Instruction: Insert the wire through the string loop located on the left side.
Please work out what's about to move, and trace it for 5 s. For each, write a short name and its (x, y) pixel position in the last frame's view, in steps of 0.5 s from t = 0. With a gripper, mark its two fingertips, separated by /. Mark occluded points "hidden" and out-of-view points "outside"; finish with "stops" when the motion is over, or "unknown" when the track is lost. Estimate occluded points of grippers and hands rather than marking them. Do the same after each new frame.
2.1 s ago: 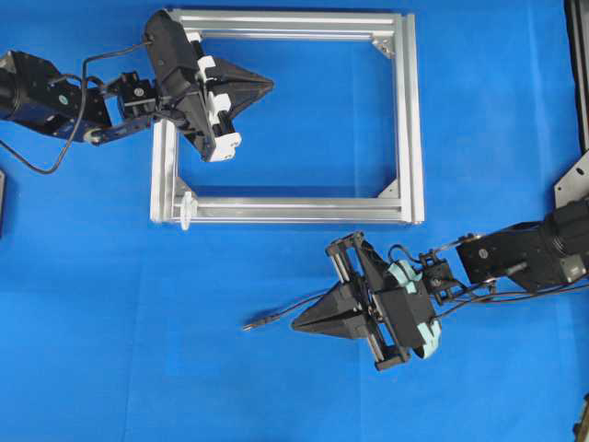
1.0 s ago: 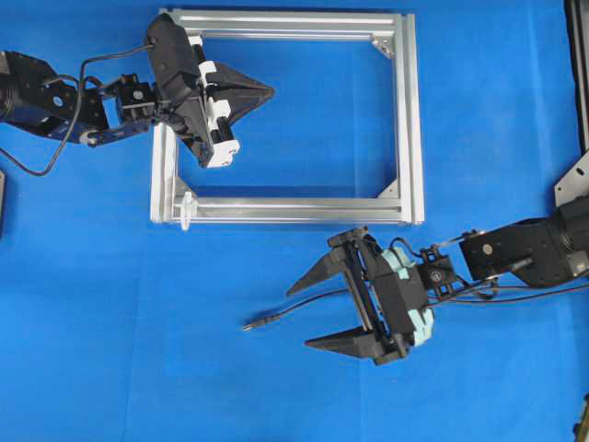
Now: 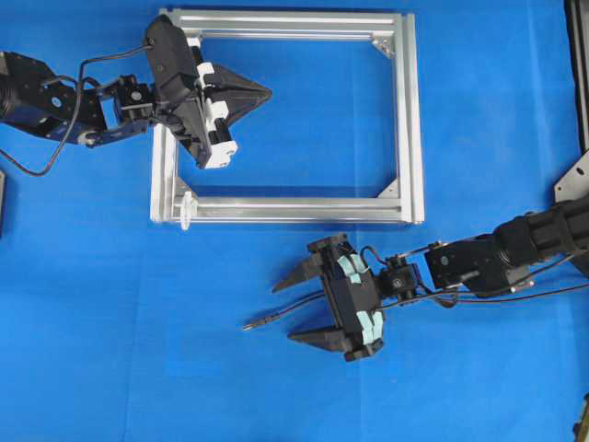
black wire with plug: (414, 295) (414, 294) (414, 293) (414, 293) (414, 293) (414, 292) (413, 274) (411, 244) (403, 241) (390, 251) (387, 253)
robot's right gripper: (290, 343)/(278, 294) (285, 315)/(284, 314) (288, 313)/(288, 311) (291, 310)/(290, 309) (291, 311)/(291, 310) (292, 311)/(292, 309) (287, 286)/(287, 284) (286, 220)/(286, 219) (266, 215)/(266, 214) (236, 216)/(236, 215) (233, 217)/(233, 216)

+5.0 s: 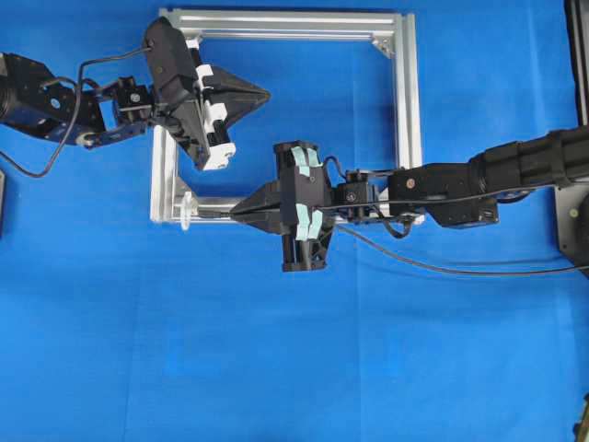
black wire with plug: (387, 253) (387, 253) (387, 253) (385, 254) (376, 257) (365, 260) stops
robot's left gripper: (269, 94)/(270, 97) (269, 94)/(270, 98) (269, 94)/(270, 98) (269, 94)/(270, 98) (268, 93)/(270, 97) (269, 94)/(270, 98) (269, 94)/(270, 97) (227, 98)/(228, 102) (149, 103)/(150, 107) (151, 153)/(152, 158) (147, 207)/(146, 212)
robot's right gripper: (233, 217)/(233, 216) (233, 217)/(233, 216) (233, 217)/(233, 216) (233, 217)/(233, 216) (211, 217)/(211, 216) (188, 218)/(188, 216) stops

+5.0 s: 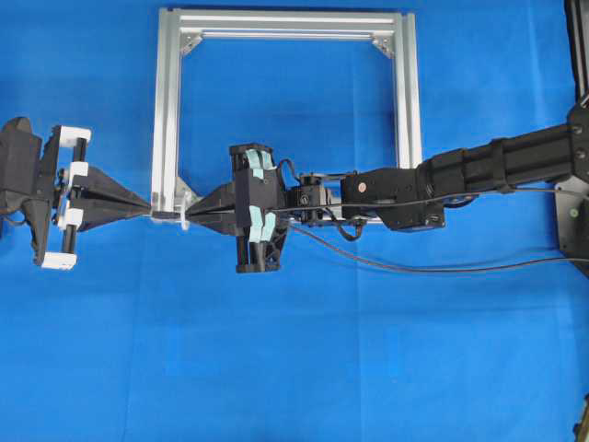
black wire with plug: (364, 261) (364, 261) (364, 261) (364, 261) (364, 261) (364, 261) (364, 260) (364, 260) (364, 260) (362, 259) (337, 265)
robot's left gripper: (147, 207)/(146, 211) (149, 189)/(144, 231) (153, 180)/(146, 244) (174, 191)/(168, 252) (174, 191)/(168, 252) (175, 192)/(169, 251) (175, 212)/(174, 221) (175, 211)/(174, 220) (175, 210)/(174, 219) (173, 209)/(172, 218) (119, 203)/(117, 212)
robot's right gripper: (187, 217)/(187, 216) (187, 218)/(187, 217) (187, 217)/(187, 216) (188, 217)/(188, 216) (188, 217)/(188, 216) (188, 217)/(188, 216) (188, 217)/(188, 216) (189, 217)/(189, 216) (190, 236)/(191, 198) (189, 247)/(192, 186) (190, 247)/(192, 186)

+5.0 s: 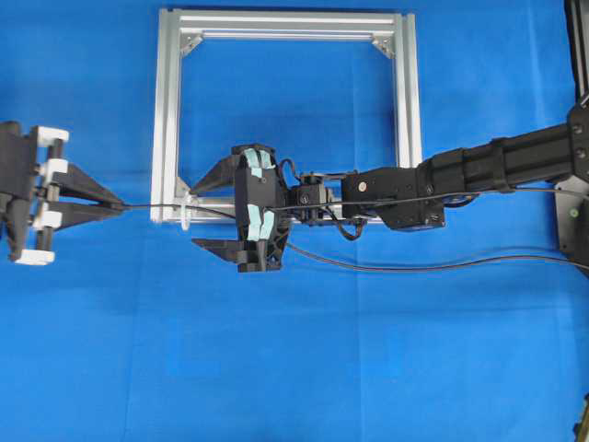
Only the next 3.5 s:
black wire with plug: (339, 264) (322, 270) stops
robot's left gripper: (121, 203)/(120, 213) (80, 193)/(79, 203) (74, 188)/(72, 198) (74, 185)/(71, 200) (77, 162)/(68, 224) stops
robot's right gripper: (189, 247)/(192, 186) (190, 247)/(192, 186) (190, 247)/(192, 186) (190, 247)/(192, 186) (190, 247)/(192, 186) (183, 238)/(186, 173) (181, 229)/(184, 158) (181, 229)/(185, 158)

